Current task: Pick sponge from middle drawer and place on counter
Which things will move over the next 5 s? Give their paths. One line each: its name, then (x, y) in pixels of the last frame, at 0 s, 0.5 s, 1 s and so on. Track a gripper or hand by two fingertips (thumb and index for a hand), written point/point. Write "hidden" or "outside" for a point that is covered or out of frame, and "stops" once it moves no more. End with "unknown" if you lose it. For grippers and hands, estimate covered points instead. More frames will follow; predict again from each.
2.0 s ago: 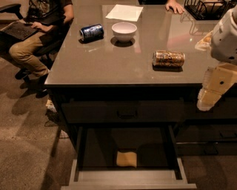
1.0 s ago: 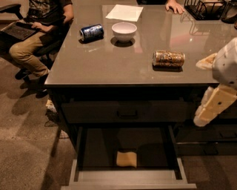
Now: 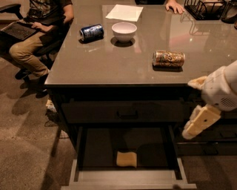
robot gripper: (186, 137)/(188, 84) (176, 146)/(181, 99) (168, 150)/(175, 106) (162, 153)/(169, 110) (158, 158)/(163, 117) (153, 163)/(158, 124) (149, 166)/(153, 129) (144, 167)/(149, 131) (139, 169)/(142, 134) (135, 170)/(137, 135) (132, 171)/(134, 137)
seated person's left hand (as seen in image): outside outside outside outside outside (32, 13)/(30, 17) (35, 9)/(34, 15) (35, 8)/(35, 15) (35, 8)/(35, 13) stops

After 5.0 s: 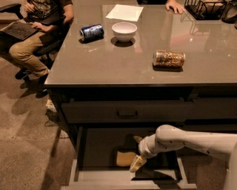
yellow sponge: (127, 159) (127, 159) (127, 159) (126, 159) (126, 160) (126, 160) (127, 158) (134, 153) (140, 150) (146, 146) (154, 138)
robot gripper: (132, 171)/(134, 137) (131, 172)/(134, 138) (130, 173)/(133, 140) (129, 173)/(132, 143) (127, 170)/(129, 148) (126, 167)/(128, 151) (128, 164)/(130, 150) (135, 160)/(136, 144) (140, 158)/(141, 142) (147, 154)/(147, 137) (156, 147)/(155, 129)
seated person's left hand (as seen in image): (34, 7)/(34, 12) (34, 7)/(33, 12) outside (34, 9)/(32, 14) (34, 9)/(32, 14) (34, 8)/(32, 14) (35, 7)/(33, 13) (34, 10)/(31, 16) (32, 16)/(29, 22) (30, 19)/(27, 26) (29, 19)/(28, 26)

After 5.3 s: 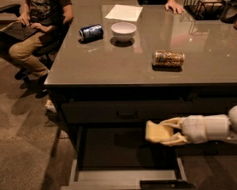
yellow sponge: (160, 132) (169, 118) (177, 105) (180, 102) (188, 95) (194, 83) (197, 71) (200, 63) (204, 58) (208, 54) (211, 52)
robot gripper: (162, 143)/(161, 123) (171, 128)/(170, 108) (179, 115)/(178, 94) (182, 113)/(181, 92) (190, 106)/(189, 85) (196, 94)/(196, 72) (197, 82)/(199, 61) (198, 73)/(202, 53) (202, 68)/(208, 49) (206, 63)/(214, 45) (208, 61)/(218, 43)

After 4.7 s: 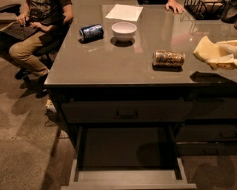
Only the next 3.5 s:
yellow sponge: (210, 52) (212, 52) (213, 51) (215, 51) (211, 60) (206, 69) stops
robot gripper: (207, 62)/(216, 44) (209, 61)/(218, 43) (210, 61)/(220, 43) (211, 60)/(221, 42) (210, 67)/(229, 36) (210, 74)/(236, 31) (213, 74)/(236, 31) (217, 71)/(236, 30)

